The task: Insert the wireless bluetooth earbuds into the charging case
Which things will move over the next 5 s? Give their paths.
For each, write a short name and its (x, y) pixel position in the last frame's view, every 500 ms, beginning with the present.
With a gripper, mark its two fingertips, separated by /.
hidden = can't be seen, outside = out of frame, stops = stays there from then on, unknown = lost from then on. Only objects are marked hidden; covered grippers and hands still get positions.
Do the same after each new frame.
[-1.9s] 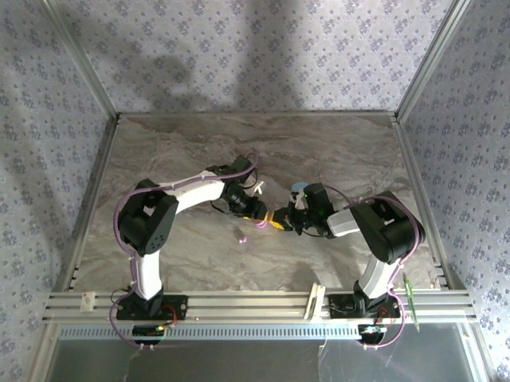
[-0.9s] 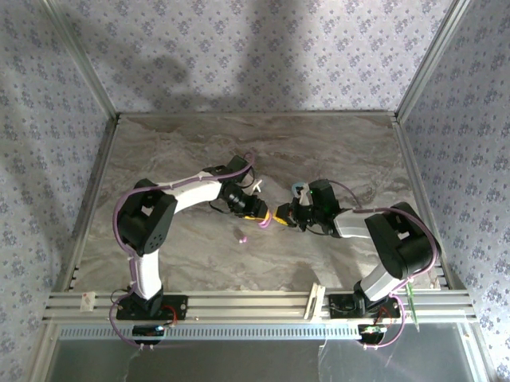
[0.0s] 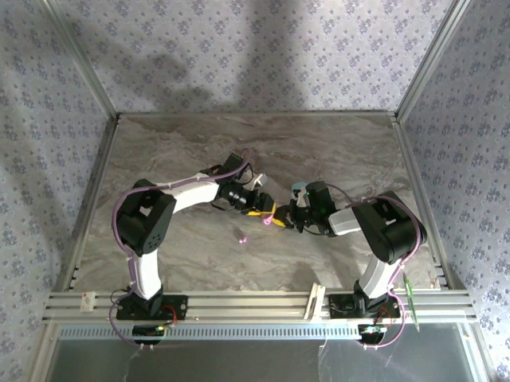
pink charging case: (268, 216) (264, 216) (263, 215) (263, 214) (263, 213) (261, 217) (258, 220) stops
robot's left gripper: (263, 213)/(274, 211) (255, 210)/(268, 207) (248, 211)/(264, 207) (234, 200)/(254, 197) (218, 206)/(240, 204) (215, 212)/(237, 210) (218, 219)/(234, 218) (226, 229)/(231, 229) (221, 220)/(227, 220) (216, 219)/(229, 221) (215, 217)/(228, 219)
robot's right gripper: (271, 217)/(271, 218) (267, 212)/(267, 212) (262, 211)/(263, 211) (263, 209)/(265, 211) (268, 199)/(272, 202) (263, 208)/(266, 210) (267, 213)/(271, 216) (263, 226)/(268, 228) (253, 235)/(257, 237) (244, 234)/(250, 236) (242, 235)/(248, 237)

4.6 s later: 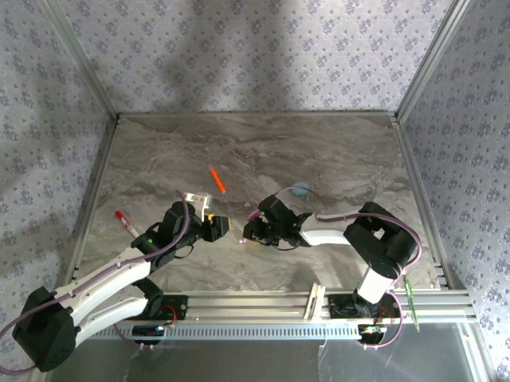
pink earbud: (243, 240) (243, 240) (243, 240) (243, 240) (241, 241) (240, 241) (245, 240) (262, 230) (264, 224) (260, 224) (256, 225)
robot's right gripper: (245, 235)/(250, 237) (242, 235)/(248, 237) (242, 235)/(247, 237) (241, 236)/(246, 238) (239, 236)/(245, 238) (239, 237)/(243, 238) (245, 236)/(248, 237) (264, 224)/(268, 224) (268, 214)/(272, 214) (264, 215)/(268, 214) (263, 215)/(267, 213)

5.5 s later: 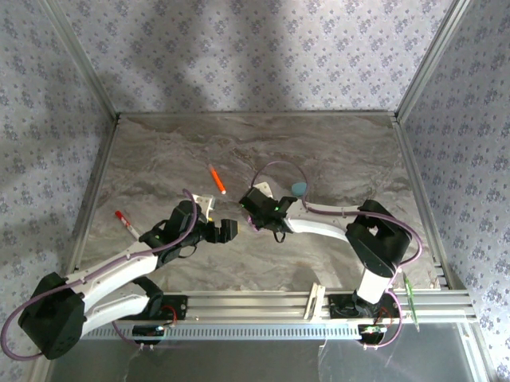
robot's left gripper: (213, 221)/(236, 224) (213, 220)/(236, 224) (213, 220)/(236, 223) (213, 220)/(236, 223) (213, 220)/(236, 223) (213, 219)/(236, 223) (218, 224)/(241, 227) (225, 240)/(249, 243) (230, 242)/(254, 244) (237, 229)/(248, 228) (239, 228)/(242, 227)
robot's right gripper: (262, 214)/(266, 213) (262, 216)/(266, 214) (262, 216)/(266, 214) (263, 216)/(267, 214) (260, 221)/(266, 219) (259, 217)/(267, 214) (276, 215)/(293, 212) (291, 231)/(315, 230) (297, 237)/(321, 239) (288, 208)/(311, 215) (271, 193)/(289, 198)

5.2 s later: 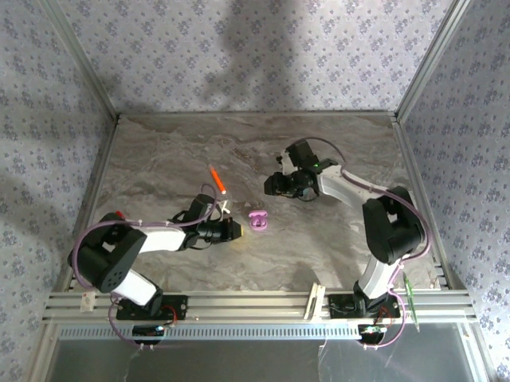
pink charging case: (258, 220) (258, 220) (258, 220) (258, 222) (258, 224) (258, 224) (258, 224) (258, 224) (258, 224) (262, 216) (270, 197)
robot's left gripper: (242, 233)/(243, 232) (246, 229)/(247, 229) (249, 228)/(249, 228) (249, 228)/(249, 228) (244, 228)/(245, 227) (227, 220)/(236, 220) (207, 220)/(226, 222) (203, 225)/(224, 226) (204, 227)/(225, 227) stops
robot's right gripper: (265, 192)/(274, 193) (259, 198)/(262, 198) (256, 204)/(260, 203) (259, 212)/(262, 211) (260, 214)/(265, 214) (258, 212)/(276, 211) (252, 217)/(279, 214) (244, 221)/(270, 218) (249, 225)/(269, 223) (253, 223)/(270, 220) (264, 197)/(280, 196)

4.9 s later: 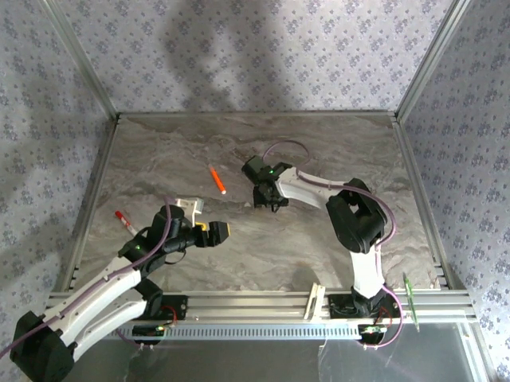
pink charging case: (269, 201) (271, 194) stops
robot's left gripper: (206, 226)/(228, 227) (209, 225)/(230, 225) (212, 220)/(234, 221) (214, 212)/(235, 217) (224, 217)/(243, 228) (226, 206)/(250, 213) (187, 191)/(212, 189) (134, 208)/(162, 199) (128, 208)/(156, 197) (138, 193)/(165, 187) (143, 187)/(170, 183)
robot's right gripper: (262, 202)/(278, 201) (263, 192)/(279, 191) (258, 194)/(283, 193) (263, 209)/(289, 203) (275, 236)/(297, 223) (289, 214)/(314, 209) (327, 192)/(351, 200) (355, 197)/(383, 207) (364, 202)/(391, 214) (355, 184)/(382, 192) (345, 182)/(373, 186)

